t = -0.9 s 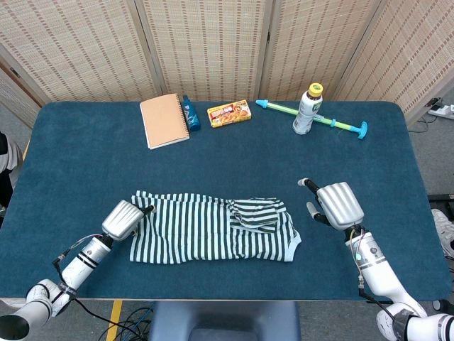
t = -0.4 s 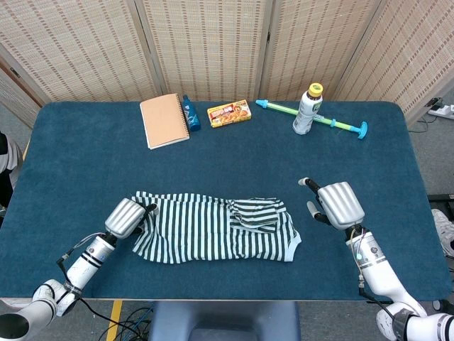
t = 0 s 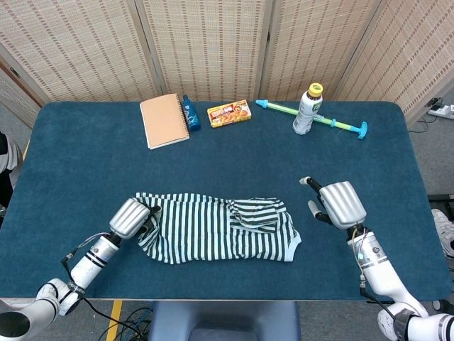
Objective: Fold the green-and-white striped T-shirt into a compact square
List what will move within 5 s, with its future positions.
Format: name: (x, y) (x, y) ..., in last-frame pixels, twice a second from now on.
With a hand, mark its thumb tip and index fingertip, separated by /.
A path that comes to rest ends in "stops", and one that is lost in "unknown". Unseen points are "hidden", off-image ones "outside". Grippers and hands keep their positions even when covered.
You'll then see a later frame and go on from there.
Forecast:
green-and-white striped T-shirt: (216, 228) (216, 228) (221, 228) (231, 227) (242, 228) (250, 227) (254, 227) stops
left hand: (149, 229)/(160, 214) (153, 230)/(162, 216) (160, 226)/(170, 211) (178, 222)/(190, 205) (213, 227)/(224, 210) (246, 230)/(256, 213) (270, 232)/(279, 215) (281, 236)/(289, 216) (285, 235)/(298, 204) (260, 221)/(275, 175) (203, 209)/(214, 162)
right hand: (310, 202)/(301, 181) (308, 202)/(299, 180) (311, 200)/(302, 178) (318, 199)/(309, 176) (326, 196)/(318, 173) (333, 194)/(326, 171) (339, 194)/(332, 170) (343, 194)/(337, 170) (346, 194)/(339, 169) (344, 194)/(338, 170) (348, 202)/(340, 178)

